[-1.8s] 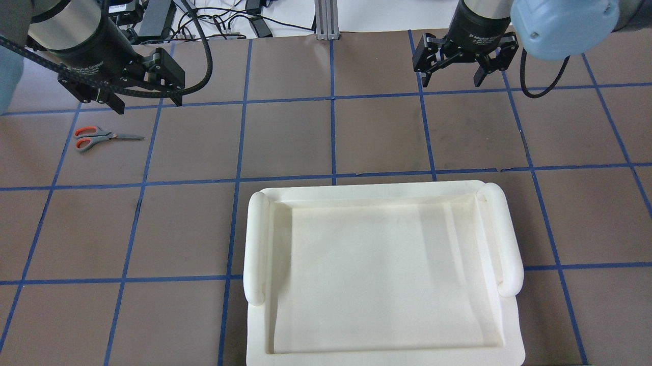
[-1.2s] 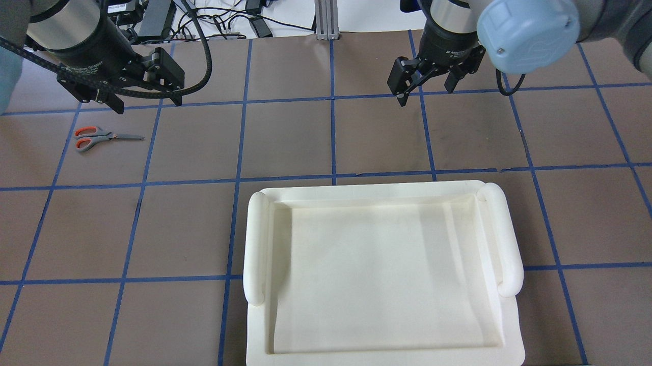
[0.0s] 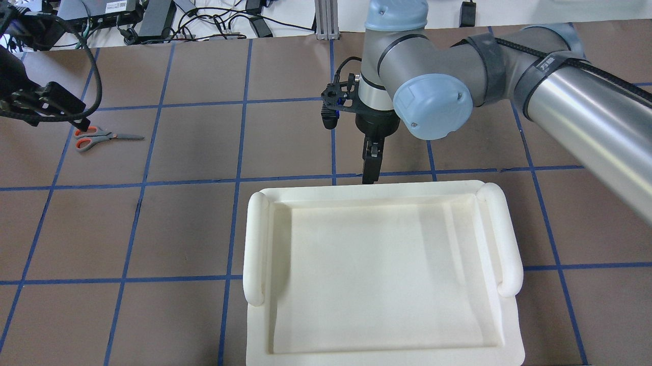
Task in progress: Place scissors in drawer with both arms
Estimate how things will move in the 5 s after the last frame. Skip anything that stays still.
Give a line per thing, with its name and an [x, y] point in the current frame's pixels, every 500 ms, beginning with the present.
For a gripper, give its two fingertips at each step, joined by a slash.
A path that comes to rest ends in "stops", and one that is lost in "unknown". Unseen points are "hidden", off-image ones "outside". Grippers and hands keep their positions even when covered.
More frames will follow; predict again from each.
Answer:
robot's left gripper: [41, 122]/[87, 127] outside/[33, 149] [31, 138]/[51, 159] [52, 126]/[61, 154] [90, 111]/[93, 138] [109, 109]/[105, 136] [102, 120]/[97, 147] [104, 125]/[99, 150] [106, 127]/[100, 149] stops
robot's right gripper: [369, 181]/[371, 148] [362, 192]/[362, 160] [363, 187]/[362, 154] [365, 193]/[364, 161] [365, 198]/[364, 167] [367, 202]/[365, 171] [366, 203]/[365, 172] [365, 201]/[363, 171] [363, 195]/[361, 164] [362, 185]/[361, 155] [360, 179]/[358, 149]

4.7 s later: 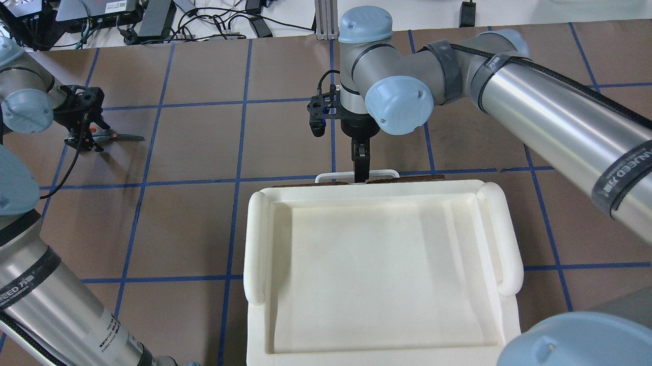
orange-handled scissors: [105, 137] [105, 137] [103, 137] [101, 136] [106, 119] [116, 106] [142, 102] [175, 112] [214, 129] [247, 144] [259, 146]
wooden drawer with white handle: [361, 225] [361, 218] [360, 210] [360, 202] [360, 195] [360, 189] [360, 184] [360, 180] [360, 177] stops
robot's left gripper: [107, 129]/[102, 149] [108, 129]/[102, 150] [107, 134]/[104, 145] [104, 132]/[101, 142] [105, 116]/[101, 126] [120, 98]/[117, 109] [145, 93]/[141, 104] [185, 103]/[182, 116] [237, 124]/[235, 138] [250, 136]/[248, 151] [257, 138]/[255, 152]
robot's right gripper: [361, 182]/[360, 152] [359, 176]/[358, 146] [364, 166]/[361, 135] [361, 157]/[357, 126] [359, 149]/[354, 118] [358, 143]/[353, 112] [359, 137]/[354, 105] [358, 134]/[353, 102] [357, 128]/[352, 96] [356, 127]/[352, 95] [360, 113]/[358, 78]

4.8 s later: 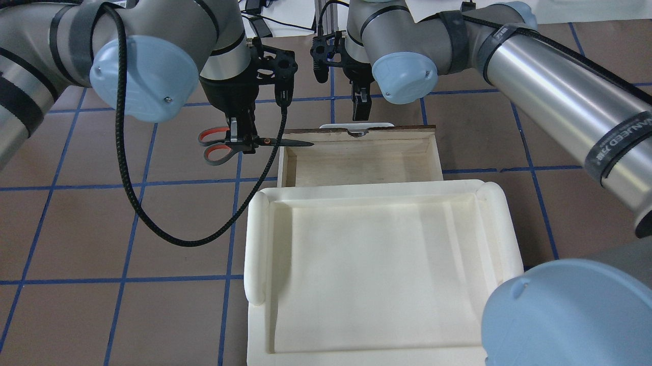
orange-handled scissors: [250, 144] [278, 148] [318, 158] [347, 170] [356, 182] [359, 187] [361, 190] [363, 193] stops
robot's left gripper: [252, 137]/[251, 151] [279, 139]/[278, 153] [321, 150]/[321, 164] [345, 163]/[345, 177] [352, 176]/[351, 190] [353, 179]/[351, 193] [357, 184]/[355, 197] [361, 188]/[359, 203] [365, 181]/[362, 213] [364, 172]/[361, 209] [357, 155]/[354, 191]
robot's right gripper: [358, 118]/[355, 84] [377, 95]/[382, 59] [399, 76]/[424, 47] [405, 75]/[445, 59] [426, 80]/[472, 72] [431, 86]/[478, 80] stops

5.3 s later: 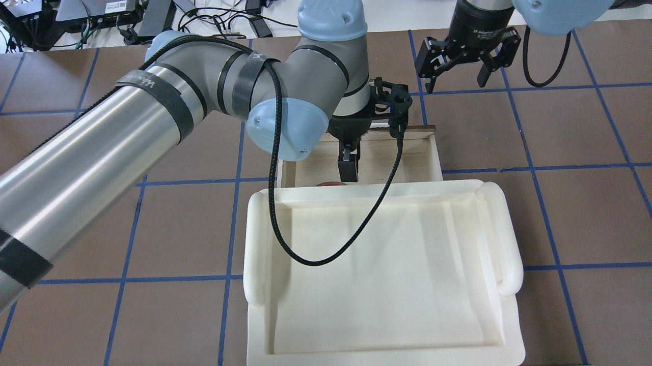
robot's left gripper: [355, 139]/[352, 177] [307, 87]/[307, 128] [211, 56]/[225, 94] [150, 60]/[193, 79] [122, 83]/[176, 86] [117, 89]/[173, 90] [124, 106]/[178, 105] [122, 129]/[177, 126] [122, 134]/[176, 130] stops

